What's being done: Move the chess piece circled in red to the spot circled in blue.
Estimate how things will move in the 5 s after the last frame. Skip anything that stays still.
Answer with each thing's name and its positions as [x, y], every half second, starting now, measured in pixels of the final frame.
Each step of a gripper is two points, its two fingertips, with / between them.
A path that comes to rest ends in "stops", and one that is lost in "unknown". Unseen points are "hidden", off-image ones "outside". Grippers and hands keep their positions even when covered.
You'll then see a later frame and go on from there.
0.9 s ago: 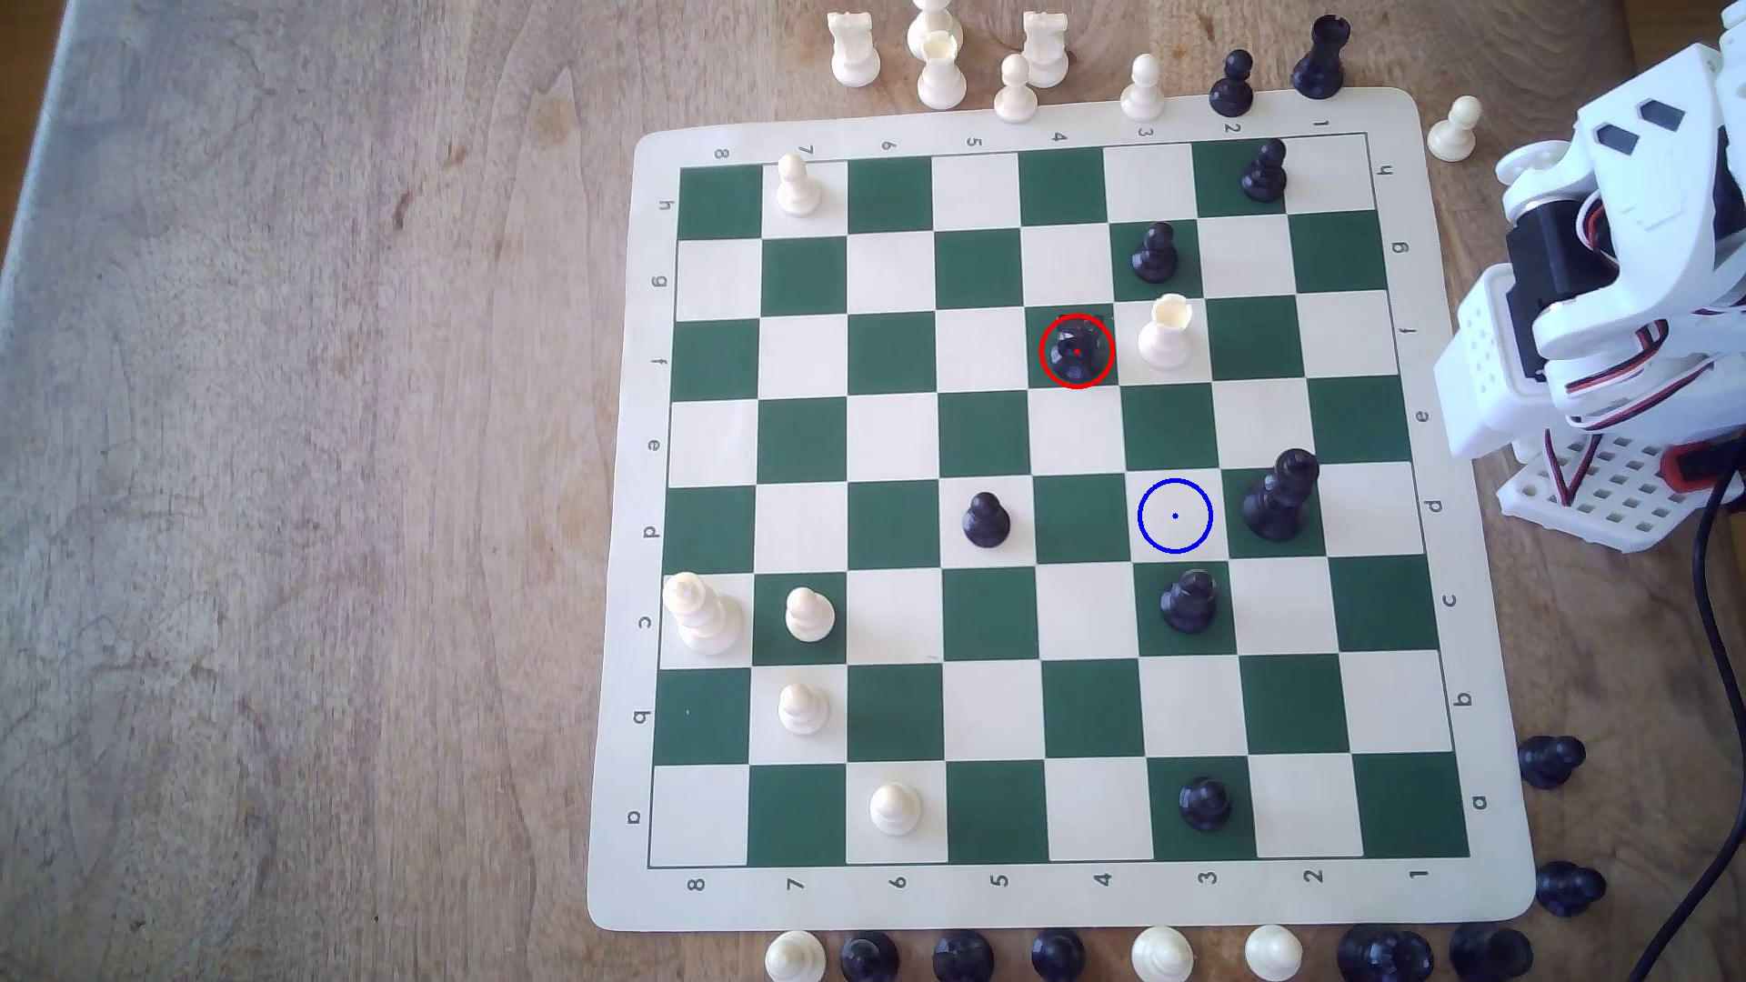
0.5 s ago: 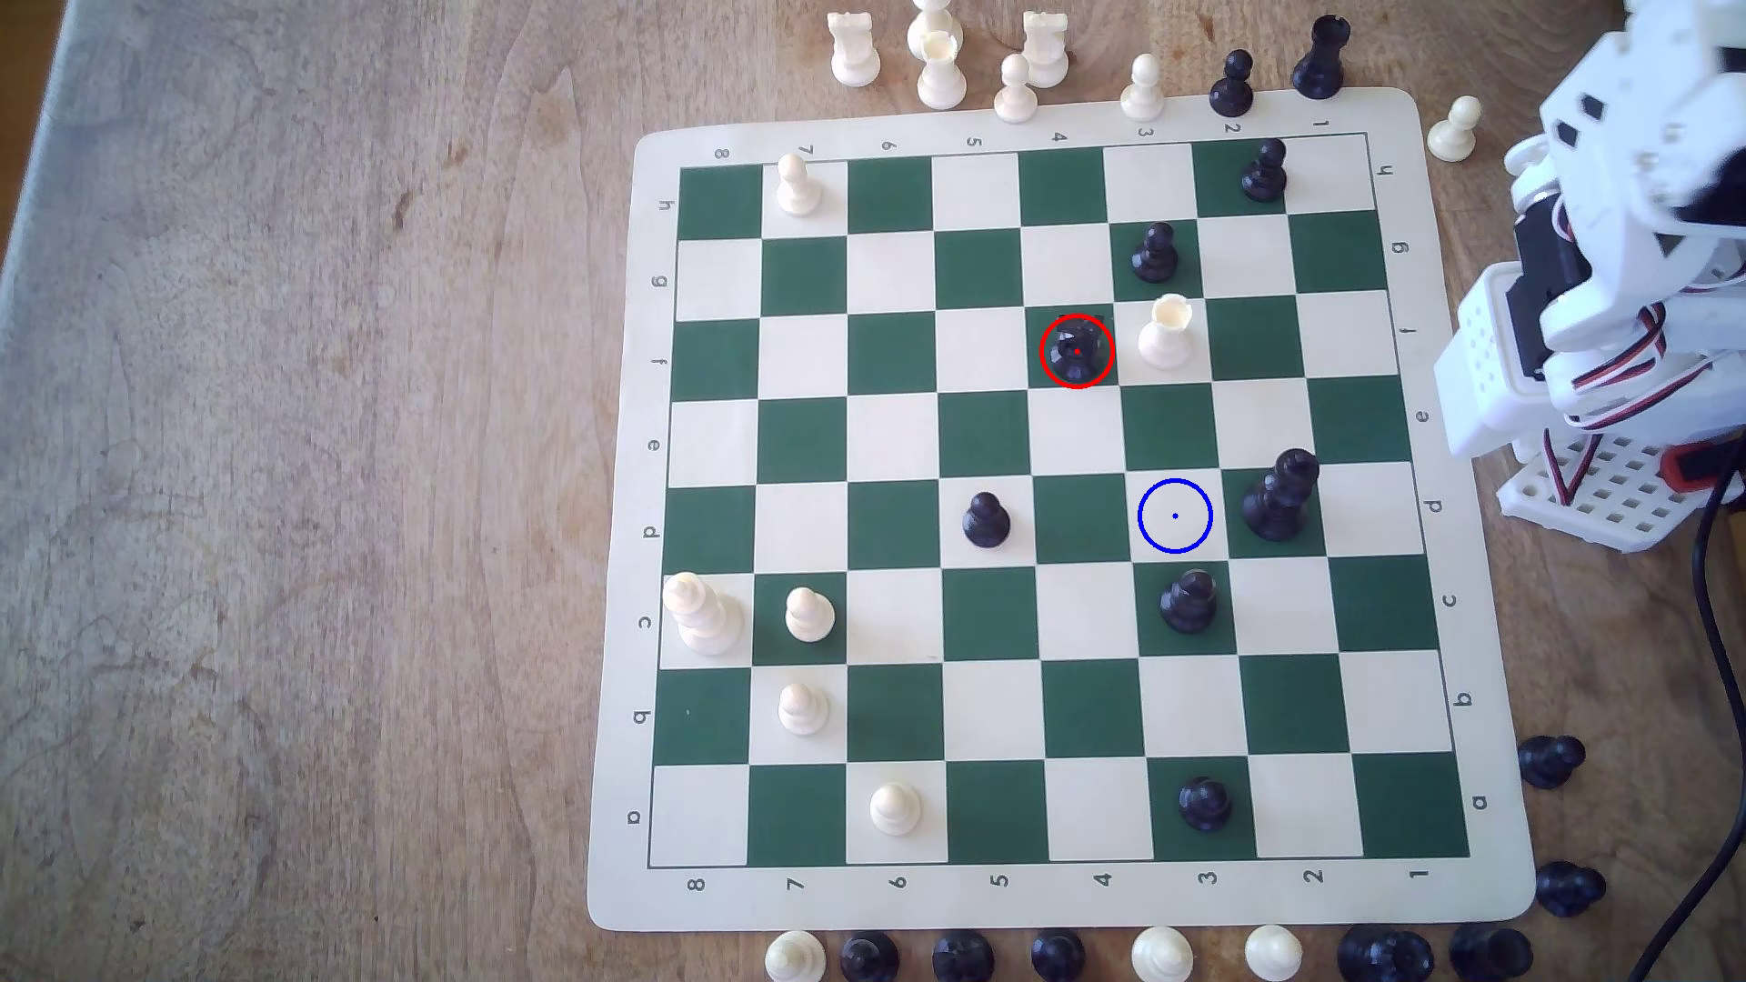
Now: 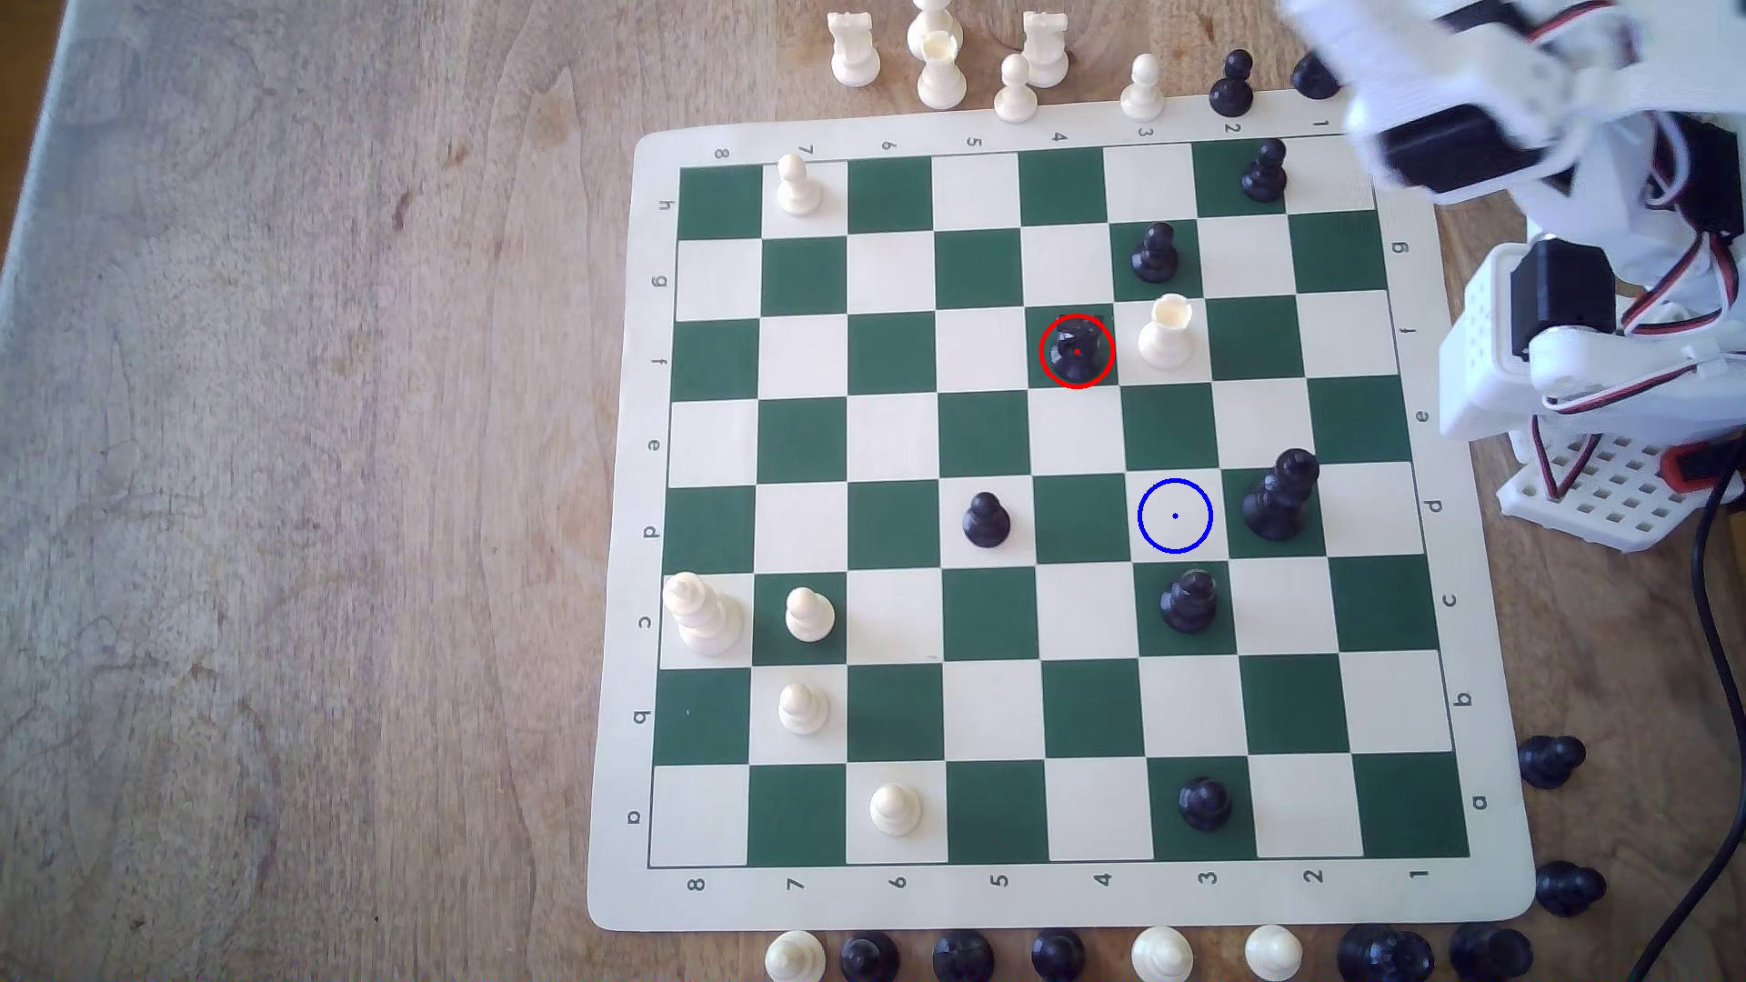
black chess piece: [1075, 349] [1075, 349] [1075, 349] [1075, 349] [1075, 349] [1075, 349] [1075, 349] [1075, 349] [1075, 349] [1086, 362] [1125, 427]
gripper: outside [1113, 77]/[1117, 56] [1118, 220]/[1114, 192] [1129, 259]/[1122, 232] [1086, 296]/[1080, 264] [1072, 339]/[1066, 306] [1080, 351]/[1075, 314] [1062, 350]/[1057, 316] [1070, 351]/[1067, 326] [1085, 357]/[1084, 350] [1092, 381]/[1090, 374]

